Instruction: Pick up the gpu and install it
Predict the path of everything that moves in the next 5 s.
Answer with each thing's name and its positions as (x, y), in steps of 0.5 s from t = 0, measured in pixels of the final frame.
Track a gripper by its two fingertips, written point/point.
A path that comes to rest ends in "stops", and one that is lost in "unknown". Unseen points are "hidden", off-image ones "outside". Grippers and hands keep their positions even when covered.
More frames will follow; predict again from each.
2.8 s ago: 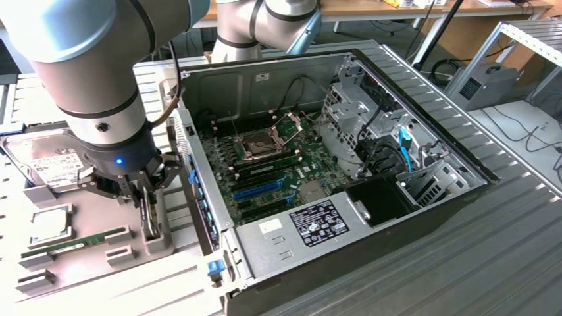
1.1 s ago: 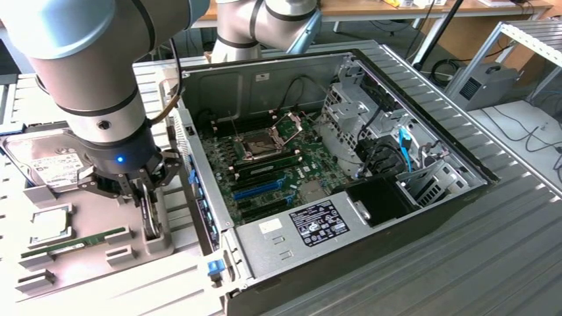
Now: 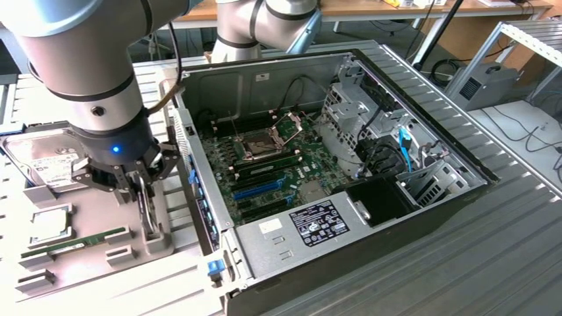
graphics card: (145, 197) (142, 193) (139, 187) (136, 181) (133, 174) (130, 166) (127, 156) (125, 148) (122, 140) (120, 133) (117, 126)
black two-finger gripper: (135, 201)/(152, 197) (132, 196)/(150, 191) (130, 189)/(147, 185) (127, 182)/(145, 178) (124, 175)/(142, 172) (120, 167)/(139, 163) (116, 157)/(136, 153) (112, 148)/(133, 144) (109, 139)/(130, 136) (105, 132)/(127, 128) (102, 124)/(124, 121)

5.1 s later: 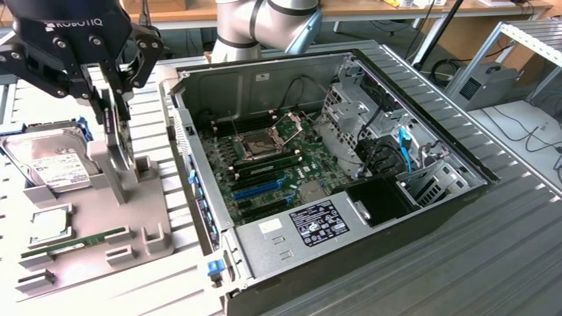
graphics card: (117, 125) (116, 121) (115, 118) (116, 117) (122, 116) (134, 113) (147, 109) (161, 105) (175, 102) (190, 99) (205, 96)
black two-finger gripper: (102, 123)/(124, 119) (101, 120)/(123, 116) (99, 117)/(122, 113) (100, 116)/(123, 112) (107, 115)/(130, 111) (120, 113)/(141, 109) (135, 111)/(155, 107) (149, 108)/(169, 105) (163, 106)/(184, 103) (179, 104)/(199, 100) (195, 101)/(214, 97)

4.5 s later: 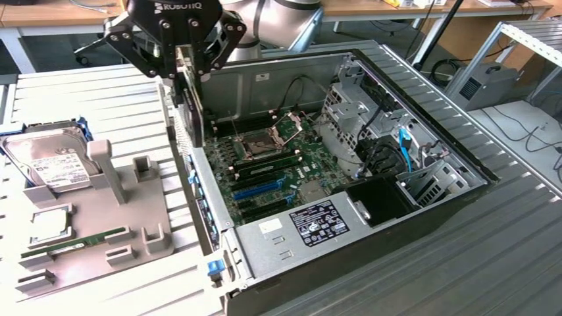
graphics card: (190, 99) (205, 96) (221, 93) (238, 91) (255, 88) (270, 86) (284, 84) (298, 81) (311, 80) (328, 77) (339, 76)
black two-finger gripper: (179, 104)/(199, 100) (195, 101)/(214, 97) (212, 98)/(230, 95) (229, 95)/(247, 92) (247, 93)/(264, 90) (263, 90)/(279, 88) (278, 88)/(294, 85) (293, 86)/(308, 83) (308, 84)/(321, 82) (326, 82)/(338, 79) (337, 81)/(349, 78)

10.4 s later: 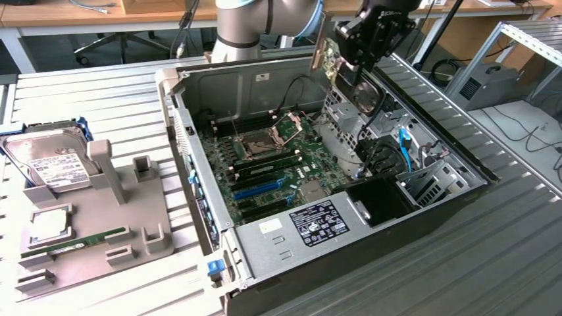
graphics card: (351, 81) (350, 80) (349, 80) (348, 80) (347, 80) (345, 79) (344, 79) (343, 79) stops

